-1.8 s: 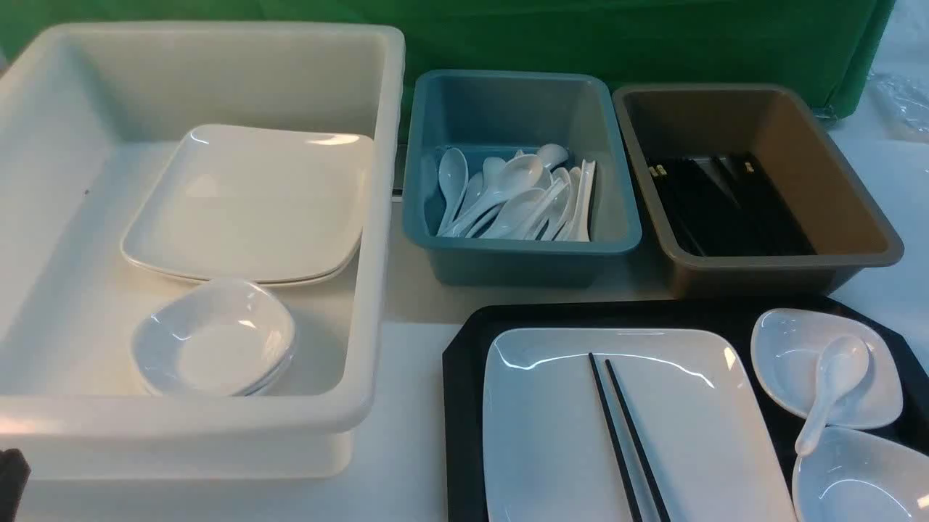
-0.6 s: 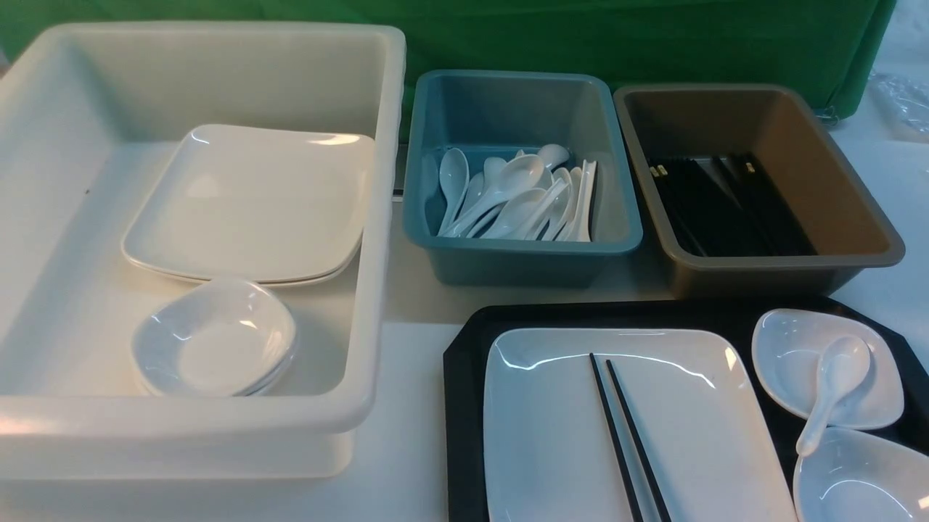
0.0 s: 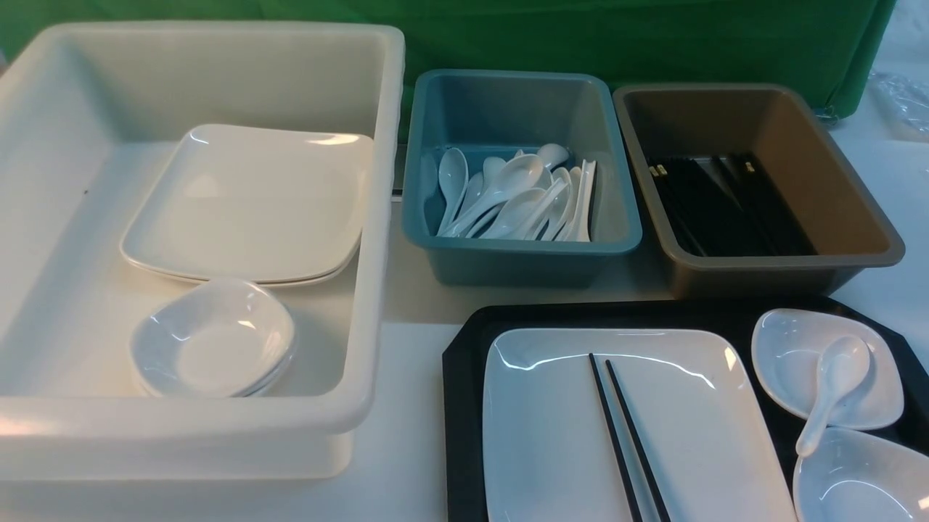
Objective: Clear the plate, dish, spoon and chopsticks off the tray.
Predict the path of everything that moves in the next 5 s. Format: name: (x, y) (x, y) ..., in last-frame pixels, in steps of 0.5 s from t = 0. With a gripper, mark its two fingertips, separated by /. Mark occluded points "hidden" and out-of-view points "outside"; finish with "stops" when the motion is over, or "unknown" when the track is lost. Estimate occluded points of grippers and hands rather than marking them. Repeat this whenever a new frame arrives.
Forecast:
black chopstick: (615, 441) (615, 441) (615, 441) (615, 441) (628, 444) (669, 334) (717, 195) (739, 189) (740, 206) stops
black chopstick: (639, 445) (639, 445) (639, 445) (639, 445) (637, 445) (675, 337) (723, 202) (753, 191) (756, 206) stops
robot's left gripper: outside outside (72, 314)/(75, 314) (81, 318)/(84, 318) (192, 292)/(194, 293) (438, 395)/(438, 395) (505, 350)/(505, 350) (503, 354)/(503, 354) (499, 364)/(500, 364) (520, 339)/(521, 340) (585, 329)/(586, 330)
robot's right gripper: outside outside (772, 413)/(798, 406) (614, 506)/(683, 478) (634, 492)/(649, 485) (695, 302)/(713, 298) (755, 105)/(770, 105) (732, 177)/(783, 176) (853, 286)/(882, 286) (790, 392)/(853, 398) (794, 398)/(847, 406)

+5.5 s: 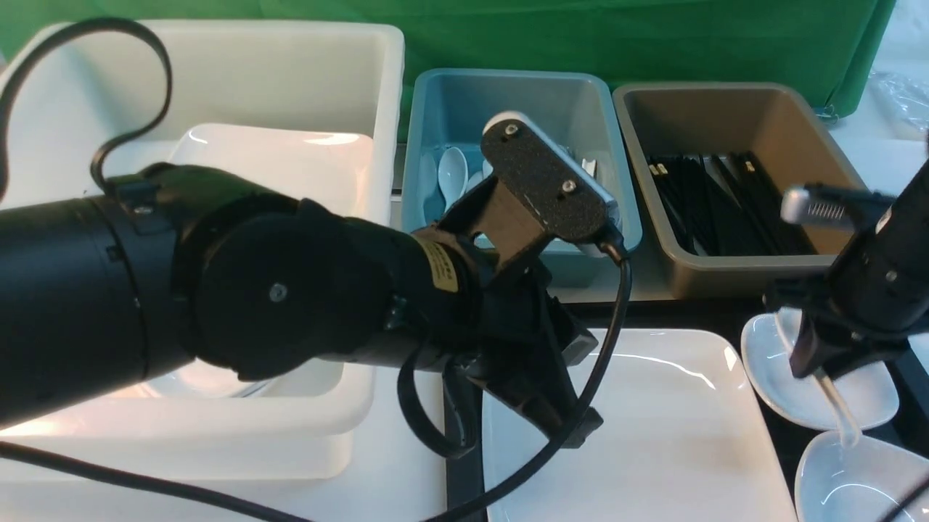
white soup spoon: (817, 371) (669, 220) (548, 106) (539, 143) (530, 180) (528, 187) (528, 187) (528, 187) (528, 187) (528, 187) hidden
small white dish: (874, 493) (874, 493) (874, 493) (874, 493) (874, 493) (874, 493) (881, 490) (894, 465) (831, 327) (499, 128) (244, 234)
robot's left gripper: (580, 339)/(581, 340) (495, 220)/(496, 220) (450, 271)/(451, 272) (432, 268)/(433, 269) (482, 324)/(483, 325) (506, 364)/(507, 366) (496, 372)/(497, 374) (495, 371)/(496, 372) (476, 331)/(478, 332) (120, 94)/(122, 95) outside
robot's right gripper: (797, 367)/(822, 371) (616, 134)/(638, 135) (525, 127)/(562, 130) (672, 117)/(683, 115) outside/(882, 497) outside outside (864, 513)/(873, 508) (848, 370)/(856, 367) (534, 108)/(541, 103) (178, 257)/(184, 251)

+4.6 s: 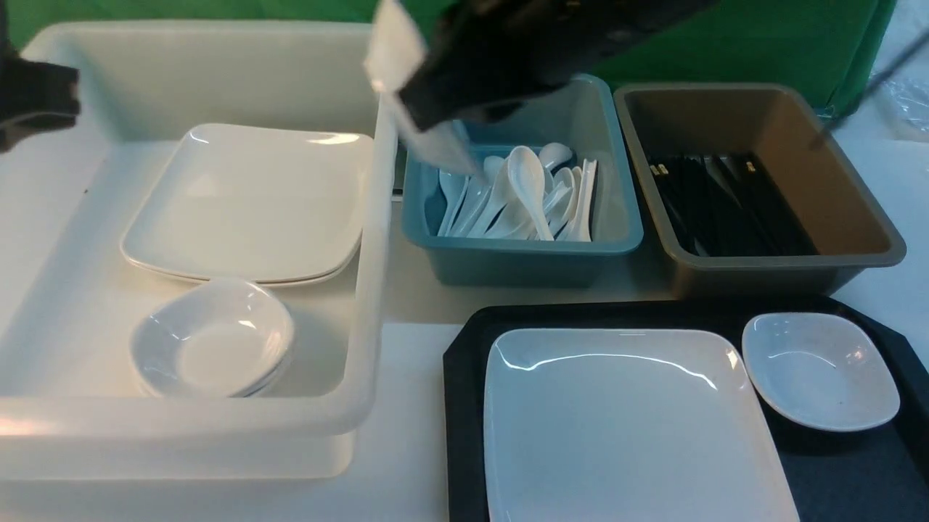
small white dish: (420, 87) (200, 271) (203, 339) (212, 334) stops
small white dish: (820, 371) hidden (820, 371) (820, 371) (820, 371) (820, 371) (820, 374) (847, 351) (786, 218) (400, 139) (246, 215)
robot's left gripper: (56, 103)/(58, 103) outside outside (79, 127)/(81, 127) (504, 325)/(505, 326) (558, 405)/(560, 406) (551, 412)/(553, 413) (555, 403)/(556, 405) (499, 278)/(501, 279) (162, 115)/(164, 115) outside
robot's right gripper: (418, 107)/(425, 102) (179, 292)/(184, 286) (172, 366)/(219, 311) (413, 79)/(430, 61) (849, 308)/(873, 294) (785, 445)/(831, 407) (785, 442)/(826, 403) (817, 388)/(823, 384) (809, 245)/(816, 242) (390, 127)/(397, 121) (172, 290)/(178, 284)

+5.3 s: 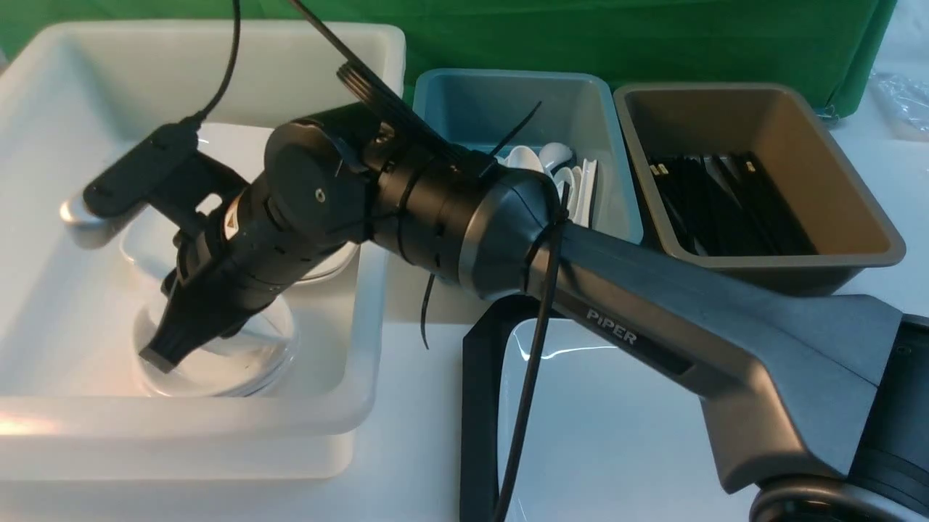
small white dish: (200, 281) (204, 332) stops
large white square plate: (646, 434) (646, 434) (646, 434) (646, 434) (646, 434) (646, 434) (623, 436) (614, 423) (655, 399) (674, 325) (685, 235)
black serving tray: (714, 429) (714, 429) (714, 429) (714, 429) (714, 429) (714, 429) (690, 432) (665, 434) stops
robot's left gripper: outside outside outside (95, 277)/(97, 277) (127, 273)/(128, 273) (89, 289)/(91, 289) (201, 314)/(202, 314) (219, 301)/(221, 301) (216, 279)/(218, 280) (215, 279)/(217, 279) (182, 234)/(183, 234)
robot's right gripper: (182, 318)/(192, 307) (177, 343)/(213, 308) (331, 181)/(346, 166) (861, 153)/(864, 152) (798, 369)/(821, 375) (722, 351)/(763, 358) (690, 372)/(707, 372) (713, 321)/(720, 321) (755, 275)/(760, 274) (796, 238)/(801, 236) (836, 84)/(841, 82)

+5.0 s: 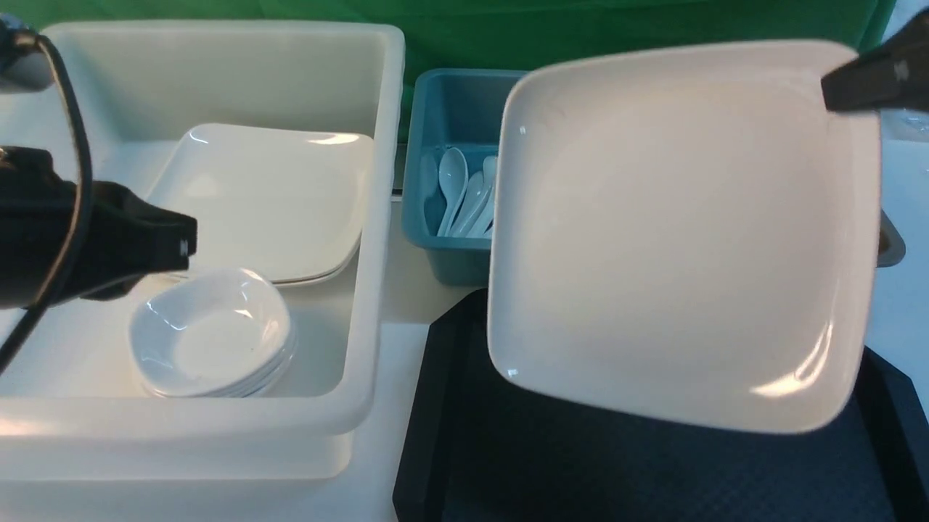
large white square plate: (685, 235) (496, 87) (304, 55) (255, 60) (227, 59) (190, 64) (227, 120) (228, 138) (229, 147) (242, 152) (250, 157)
robot's left gripper: (182, 234)/(183, 234) (14, 86)/(17, 85) outside outside outside outside stops
robot's right gripper: (836, 84)/(841, 82) outside outside outside outside outside (308, 20)/(314, 18) (309, 44)/(315, 42) (308, 50)/(315, 48) (299, 54)/(326, 44) (303, 71)/(346, 50)

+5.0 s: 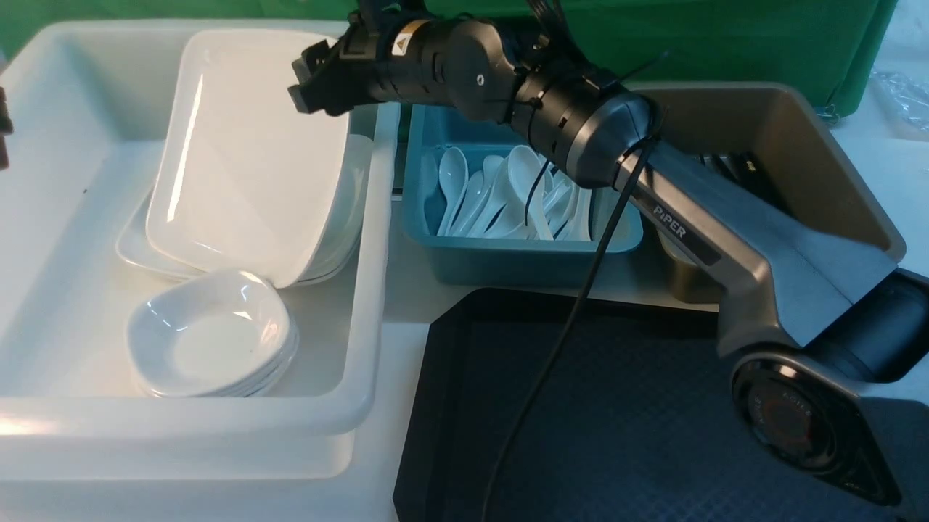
large white square plate: (250, 157) (257, 162) (251, 176) (244, 189) (238, 203) stops
robot's left gripper: outside outside outside (29, 147)/(31, 147) (210, 165)/(211, 166) (255, 190)/(257, 191) (313, 291)/(315, 292) (117, 379)/(119, 380) (17, 374)/(19, 376) outside outside/(0, 451)
robot's right gripper: (303, 71)/(346, 50) (324, 95)/(365, 71) (337, 101)/(370, 79) outside outside outside outside outside outside stops

